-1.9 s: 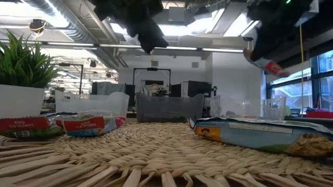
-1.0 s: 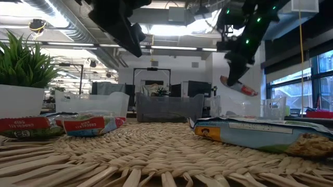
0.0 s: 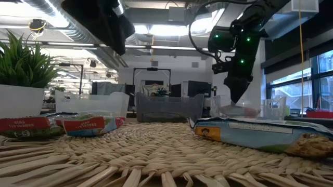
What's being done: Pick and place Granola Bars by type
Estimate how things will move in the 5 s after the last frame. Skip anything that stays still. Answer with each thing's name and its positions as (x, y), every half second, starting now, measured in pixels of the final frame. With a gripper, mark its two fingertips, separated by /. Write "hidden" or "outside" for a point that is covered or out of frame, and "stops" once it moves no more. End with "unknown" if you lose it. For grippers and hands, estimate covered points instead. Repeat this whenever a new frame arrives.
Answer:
blue and red chocolate chip bar: (93, 125) (93, 125) (93, 125) (93, 125) (93, 125) (94, 125) (98, 126) (122, 88) (154, 29) (168, 4) (171, 2)
green and red chocolate chip bar: (33, 126) (33, 126) (33, 126) (33, 126) (33, 126) (34, 126) (39, 126) (44, 126) stops
robot's left gripper: (121, 53)/(109, 45) (118, 47)/(102, 40) (120, 48)/(99, 38) (116, 47)/(86, 39) (123, 78)/(93, 80) (121, 117)/(88, 122) (111, 128)/(91, 131) (114, 108)/(103, 109) (156, 24)/(152, 21) outside outside
robot's right gripper: (232, 105)/(235, 101) (228, 81)/(232, 81) (210, 51)/(213, 58) (210, 47)/(214, 55) (209, 44)/(215, 53) (209, 43)/(214, 53) (209, 44)/(215, 53) (201, 28)/(204, 37) outside/(196, 4) outside outside

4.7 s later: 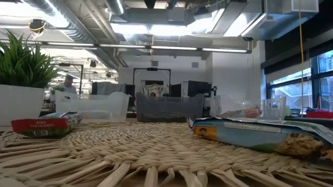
blue and red chocolate chip bar: (171, 2) (171, 2) (171, 2) (171, 2) (171, 2) (172, 1) (188, 6) (222, 50) (241, 79) (254, 99) (258, 108)
robot's left gripper: outside outside outside outside outside outside (166, 10)/(166, 5) (138, 32)/(133, 25) (126, 42)/(116, 37) (104, 65)/(85, 63) (81, 95)/(55, 95)
robot's right gripper: outside outside outside outside outside outside outside (216, 45)/(219, 46) (236, 84)/(239, 83) (241, 93)/(245, 92) (240, 96)/(246, 95)

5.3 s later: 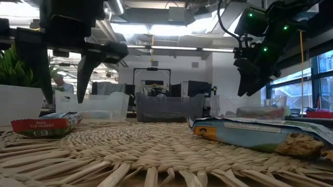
green and red chocolate chip bar: (47, 125) (54, 125) (63, 124) (102, 78) (141, 32) (167, 12) (182, 9) (181, 10) (181, 9) (181, 8) (186, 14)
robot's left gripper: (79, 102)/(53, 102) (78, 121)/(53, 122) (72, 124)/(55, 125) (85, 97)/(74, 96) (133, 36)/(127, 32) (171, 14)/(168, 10) (178, 9)/(178, 5) (181, 10)/(181, 6) (182, 8)/(181, 3) (182, 7)/(181, 3) (172, 20)/(171, 15)
robot's right gripper: (239, 96)/(247, 95) (238, 96)/(247, 96) (238, 96)/(247, 96) (235, 94)/(244, 95) (200, 53)/(202, 61) outside/(191, 12) outside outside outside outside outside

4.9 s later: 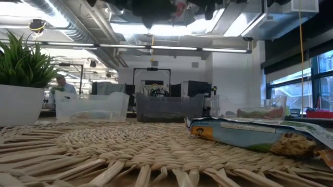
green and red chocolate chip bar: (182, 7) (205, 39) (229, 70) (250, 97) (250, 97) (245, 112) stops
robot's left gripper: (177, 16)/(176, 10) (155, 27)/(154, 20) (155, 25)/(152, 17) (154, 20)/(150, 12) (154, 20)/(150, 12) (152, 16)/(148, 7) (153, 16)/(148, 8) (153, 16)/(148, 8) (153, 16)/(147, 8) (148, 21)/(143, 14) (147, 23)/(141, 16)
robot's right gripper: outside (189, 28)/(189, 31) (222, 77)/(223, 77) (239, 98)/(241, 96) (240, 100)/(242, 98) (240, 100)/(242, 97) (222, 68)/(223, 73) (253, 27)/(248, 43) (263, 71)/(263, 77) (262, 103)/(272, 108) (258, 113)/(271, 116)

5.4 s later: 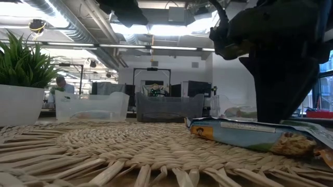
green and white granola bar: (272, 127) (272, 127) (273, 128) (274, 128) (275, 129) (256, 107) hidden hidden hidden hidden hidden
robot's left gripper: (147, 23)/(141, 16) (147, 23)/(141, 16) (147, 23)/(141, 16) (145, 26)/(139, 19) (146, 22)/(140, 14) (145, 13)/(139, 4) outside outside outside outside outside
robot's right gripper: (264, 134)/(273, 131) (265, 133)/(269, 132) (268, 135)/(272, 134) (266, 143)/(271, 140) (267, 143)/(272, 141) (260, 125)/(263, 125) (208, 26)/(212, 31) outside outside outside outside

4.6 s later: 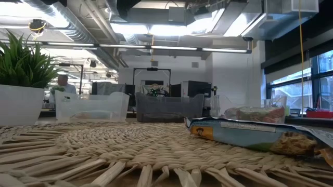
green and white granola bar: hidden hidden hidden hidden (155, 1) (122, 43) (102, 79) (90, 103) (88, 107) (91, 112) (92, 114)
robot's left gripper: outside outside outside outside outside (131, 34)/(131, 32) (108, 77)/(108, 77) (103, 98)/(102, 99) (102, 100)/(101, 101) stops
robot's right gripper: outside outside outside outside outside (169, 8)/(177, 25) (183, 5)/(190, 28) (190, 2)/(199, 30) (213, 45)/(229, 73) (228, 78)/(248, 97) (220, 109)/(239, 122)

